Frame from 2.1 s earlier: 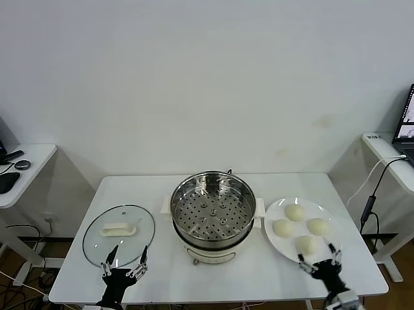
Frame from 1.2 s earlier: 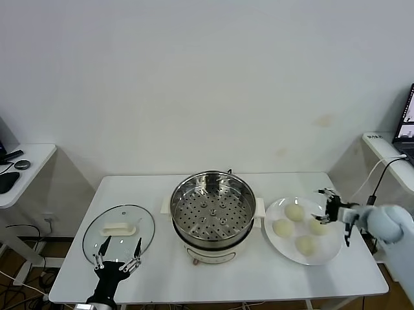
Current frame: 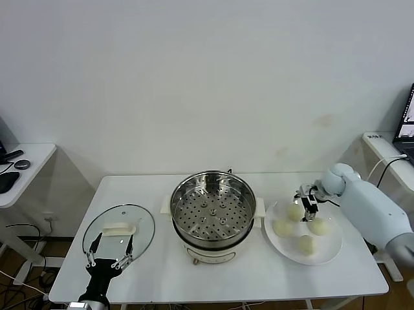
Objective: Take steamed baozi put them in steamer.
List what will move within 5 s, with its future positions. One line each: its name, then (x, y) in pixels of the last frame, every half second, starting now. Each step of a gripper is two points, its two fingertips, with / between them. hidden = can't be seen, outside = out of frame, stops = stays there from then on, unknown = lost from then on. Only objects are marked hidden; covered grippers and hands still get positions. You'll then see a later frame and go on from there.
white steamed baozi: (294, 212) (293, 211) (296, 207) (280, 184) (233, 170) (224, 179) (216, 187) (211, 192) stops
robot's left gripper: (101, 233)/(131, 236) (97, 233)/(128, 235) (96, 233)/(126, 235) (96, 229)/(127, 231) (90, 227)/(122, 228) (83, 227)/(115, 227) (84, 226)/(116, 227) (84, 226)/(116, 227) (85, 227)/(116, 228) (87, 229)/(118, 231) (83, 229)/(114, 232)
robot's right gripper: (293, 201)/(299, 221) (289, 204)/(294, 219) (292, 203)/(296, 213) (273, 172)/(279, 183) (221, 171)/(232, 180) (204, 188)/(217, 192) (205, 195)/(219, 197) (199, 190)/(222, 195) (232, 171)/(251, 188) (287, 192)/(299, 214) (294, 213)/(303, 235)

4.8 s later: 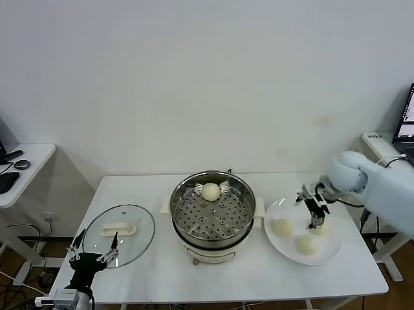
white steamed baozi: (283, 228) (283, 228) (283, 228) (283, 222) (288, 196) (237, 172) (201, 197) (193, 205) (190, 209) stops
robot's left gripper: (85, 229)/(116, 232) (80, 230)/(112, 232) (78, 230)/(110, 232) (77, 230)/(109, 232) (80, 224)/(112, 227) (79, 222)/(111, 225) (74, 222)/(107, 223) (70, 221)/(103, 222) (71, 219)/(104, 221) (79, 219)/(111, 221) (82, 222)/(114, 225)
robot's right gripper: (295, 207)/(305, 230) (287, 215)/(296, 237) (279, 217)/(286, 238) (282, 223)/(286, 234) (283, 187)/(287, 200) (232, 168)/(236, 182) (199, 193)/(202, 206) (189, 202)/(191, 216) (200, 187)/(205, 210) (265, 187)/(277, 210) (304, 221)/(317, 244)

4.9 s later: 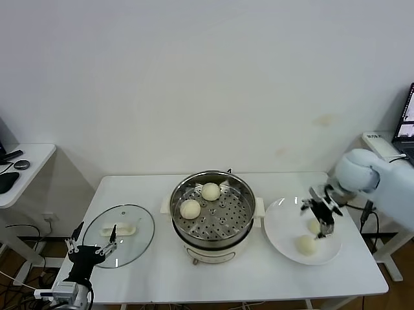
white steamed baozi: (307, 245) (307, 245) (307, 244) (309, 241) (309, 226) (268, 180) (215, 200) (208, 220) (210, 224) stops
robot's left gripper: (83, 222)/(114, 225) (79, 223)/(111, 226) (76, 223)/(109, 225) (74, 224)/(107, 226) (73, 221)/(106, 223) (73, 220)/(106, 221) (68, 221)/(101, 222) (65, 222)/(99, 223) (66, 223)/(99, 224) (67, 218)/(101, 219) (75, 216)/(107, 219)
robot's right gripper: (301, 216)/(314, 239) (307, 230)/(318, 254) (304, 234)/(314, 256) (302, 237)/(308, 252) (304, 220)/(309, 233) (261, 176)/(269, 189) (208, 198)/(222, 207) (200, 221)/(216, 224) (200, 224)/(222, 227) (223, 190)/(247, 204) (291, 186)/(304, 208)

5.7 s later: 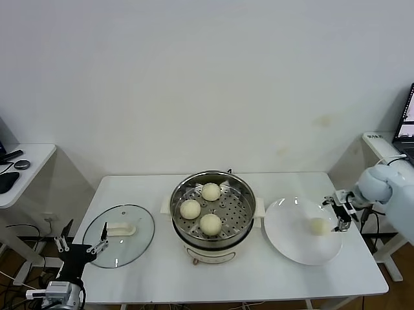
white steamed baozi: (318, 226) (319, 225) (319, 223) (304, 199) (260, 183) (232, 192) (230, 203) stops
robot's left gripper: (72, 219)/(105, 222) (68, 220)/(102, 223) (65, 220)/(99, 222) (69, 218)/(103, 220) (74, 217)/(107, 220) (70, 219)/(103, 222) (69, 220)/(102, 222) (68, 219)/(101, 221) (73, 217)/(106, 220) (80, 216)/(112, 218) (83, 214)/(114, 219)
robot's right gripper: (321, 208)/(330, 230) (316, 215)/(324, 236) (318, 221)/(321, 232) (311, 199)/(313, 209) (254, 173)/(256, 185) (232, 189)/(233, 200) (231, 198)/(231, 210) (230, 189)/(230, 211) (237, 175)/(231, 200) (262, 152)/(244, 173) (316, 173)/(288, 185)

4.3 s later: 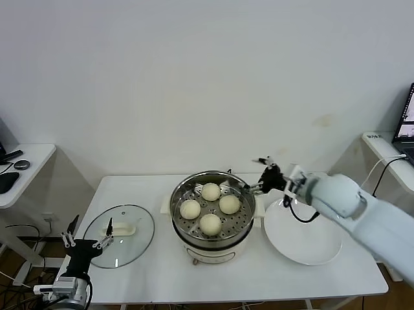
glass lid with white handle: (119, 236) (119, 236) (119, 236) (119, 236) (119, 236) (118, 234) (111, 229) (120, 219) (143, 207) (172, 200) (204, 202)
robot's left gripper: (76, 215)/(109, 217) (85, 216)/(117, 220) (79, 212)/(107, 223) (105, 220)/(114, 235) (115, 215)/(118, 230) (117, 209)/(118, 220) (114, 211)/(115, 213) (92, 197)/(93, 198) (116, 175)/(117, 177) (171, 174)/(171, 177) (200, 174)/(200, 176)
robot's right gripper: (251, 159)/(238, 182) (288, 159)/(263, 175) (354, 198)/(322, 203) (370, 224)/(337, 225) (359, 236)/(327, 236) (351, 241)/(320, 241) (343, 243)/(313, 245) (328, 247)/(300, 251) (317, 248)/(289, 252) (316, 245)/(289, 250) (311, 245)/(285, 250)

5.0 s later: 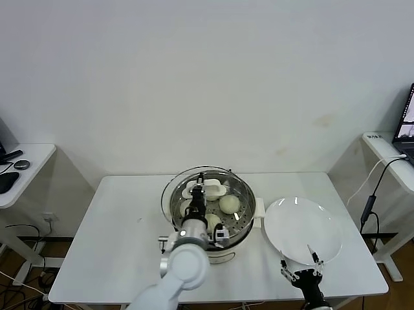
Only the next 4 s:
glass lid with white handle: (204, 202) (209, 204) (212, 205) stops
robot's left gripper: (200, 174)/(200, 176) (211, 177)/(211, 179) (210, 178)/(210, 180) (212, 181)/(212, 183) (212, 180)/(213, 185) (197, 182)/(207, 199) (144, 216)/(174, 227) (114, 248)/(144, 248) (108, 257)/(137, 257)
robot's right gripper: (311, 245)/(285, 250) (311, 246)/(285, 251) (310, 246)/(284, 252) (310, 247)/(284, 252) (310, 248)/(283, 254) (310, 250)/(284, 256) (309, 252)/(283, 258) stops

